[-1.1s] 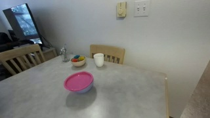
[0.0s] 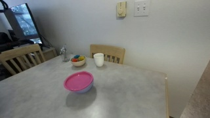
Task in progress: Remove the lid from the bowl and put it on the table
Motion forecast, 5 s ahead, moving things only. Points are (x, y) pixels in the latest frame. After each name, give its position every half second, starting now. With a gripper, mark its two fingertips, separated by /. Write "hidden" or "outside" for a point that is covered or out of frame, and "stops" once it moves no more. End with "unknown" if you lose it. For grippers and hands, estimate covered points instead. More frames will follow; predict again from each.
gripper: outside (32, 59)/(19, 56) (37, 60)/(22, 57) (53, 61)/(42, 56) (69, 68)/(59, 63) (79, 72)/(70, 68) (78, 75)/(71, 70) (79, 79)/(72, 74) (77, 79)/(73, 75) (76, 77)/(75, 76) (76, 77)/(75, 76)

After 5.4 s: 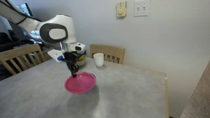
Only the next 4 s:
pink plastic lid: (80, 83) (82, 80) (92, 85) (110, 91) (111, 97) (112, 101) stops
gripper: (75, 77)/(74, 76) (76, 74)/(75, 74) (84, 78)/(83, 77) (98, 84)/(96, 83) (103, 91)/(102, 90) (100, 92)/(98, 92) (99, 94)/(97, 94) (100, 93)/(97, 92) (104, 87)/(93, 84)

